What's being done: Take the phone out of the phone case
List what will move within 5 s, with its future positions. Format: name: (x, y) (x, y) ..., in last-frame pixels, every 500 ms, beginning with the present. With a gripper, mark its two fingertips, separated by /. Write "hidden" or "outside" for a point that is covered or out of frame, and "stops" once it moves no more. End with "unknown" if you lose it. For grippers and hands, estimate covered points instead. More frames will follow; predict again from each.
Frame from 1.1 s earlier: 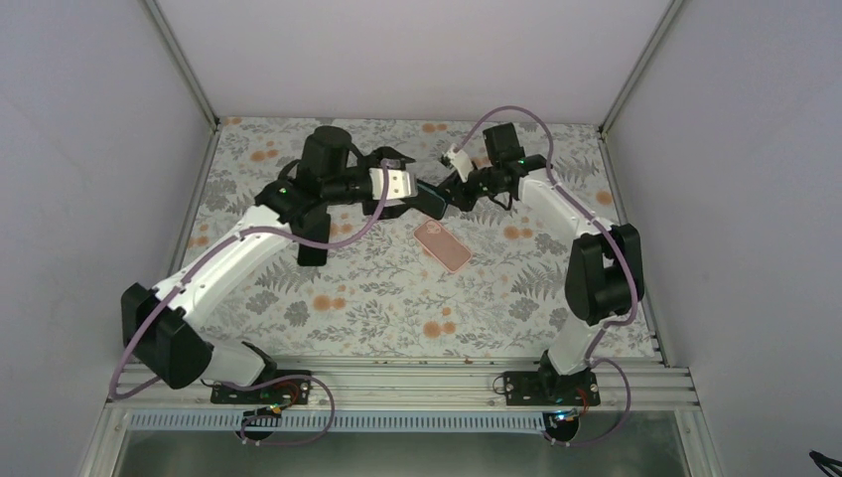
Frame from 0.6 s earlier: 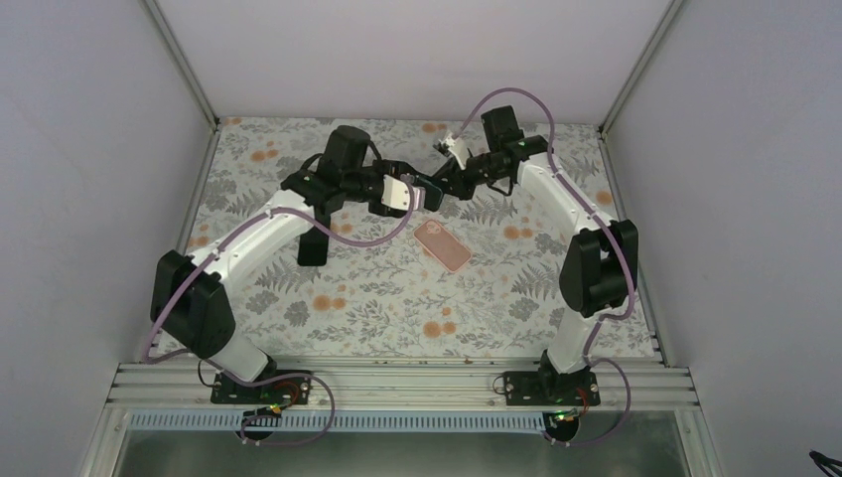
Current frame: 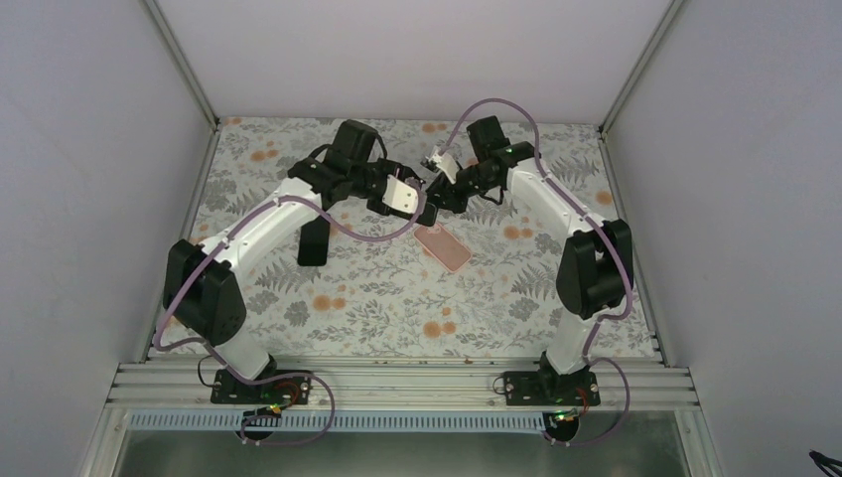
black phone: (416, 204) (416, 204) (416, 204) (419, 204) (422, 204) (425, 204) (427, 204) (431, 205) (434, 206) (435, 207) (424, 219)
black phone case: (416, 204) (416, 204) (416, 204) (419, 204) (422, 204) (425, 204) (427, 204) (431, 204) (434, 203) stops
robot's left gripper: (423, 182)/(417, 205) (425, 197)/(418, 216) (423, 196)/(418, 214) (422, 194)/(417, 212) (424, 195)/(419, 210) (426, 197)/(422, 208) (427, 201)/(424, 209) (430, 204)/(425, 216) (431, 213)/(428, 220) stops
robot's right gripper: (422, 203)/(422, 201) (422, 203)/(423, 201) (421, 203)/(422, 201) (424, 203)/(424, 200) (426, 202)/(426, 200) (428, 203)/(429, 201) (431, 204)/(432, 202) (432, 206)/(433, 204) stops

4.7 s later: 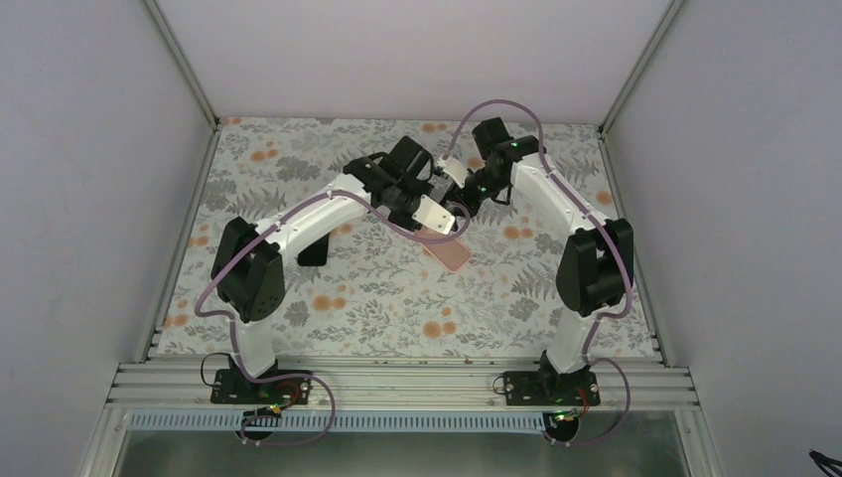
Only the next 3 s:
black phone: (435, 208) (414, 229) (399, 257) (378, 280) (378, 292) stops
black phone case: (435, 203) (439, 194) (460, 165) (480, 188) (480, 240) stops
robot's left gripper: (431, 216)/(430, 219) (429, 216)/(428, 220) (415, 263)/(413, 266) (388, 284)/(386, 286) (394, 289)/(381, 301) (422, 260)/(397, 289) (378, 111)/(391, 160)
robot's right gripper: (439, 210)/(440, 208) (437, 207)/(438, 205) (472, 161)/(473, 160) (493, 182)/(494, 181) (495, 236)/(496, 236) (512, 221)/(520, 219) (495, 202)/(519, 169)

